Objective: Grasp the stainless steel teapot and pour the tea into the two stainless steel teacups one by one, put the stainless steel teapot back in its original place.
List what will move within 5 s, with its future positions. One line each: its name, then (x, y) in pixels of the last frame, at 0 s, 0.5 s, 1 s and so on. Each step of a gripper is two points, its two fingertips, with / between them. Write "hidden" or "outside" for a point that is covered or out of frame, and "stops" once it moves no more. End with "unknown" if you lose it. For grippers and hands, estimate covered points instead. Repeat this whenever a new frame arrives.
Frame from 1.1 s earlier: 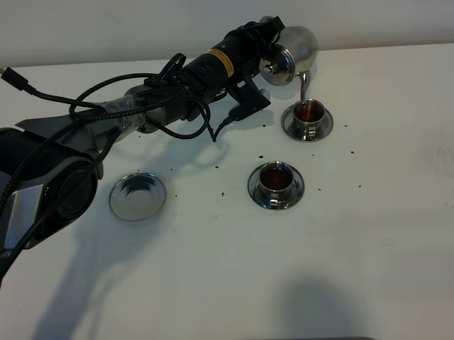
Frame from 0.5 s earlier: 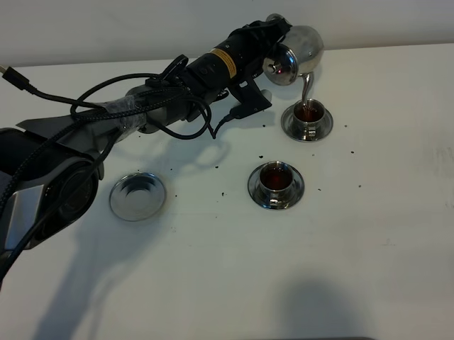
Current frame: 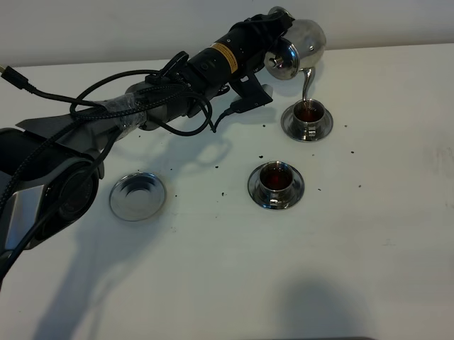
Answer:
stainless steel teapot: (297, 50) (296, 51) (291, 57) (284, 55) (258, 56) (204, 71) (149, 123) (127, 160) (127, 174) (132, 175) (132, 179)
black robot gripper: (283, 20)/(279, 25) (281, 22)/(278, 27) (273, 30)/(270, 35) (261, 38)/(259, 44) (232, 55)/(235, 61) (182, 86)/(189, 89) (135, 148)/(143, 150) (117, 187)/(124, 188) (118, 199)/(126, 200) (124, 200)/(131, 201) (123, 204)/(131, 204)

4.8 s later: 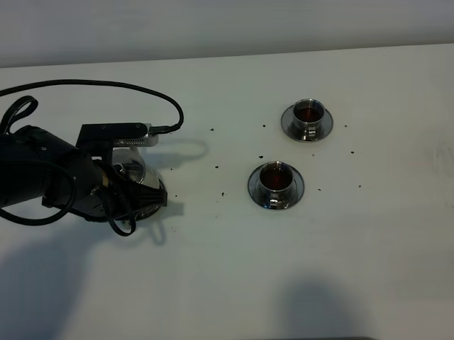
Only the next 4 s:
black robot gripper: (123, 203)/(131, 204) (124, 204)/(132, 205) (120, 204)/(140, 205) (90, 209)/(121, 209) outside outside outside outside outside

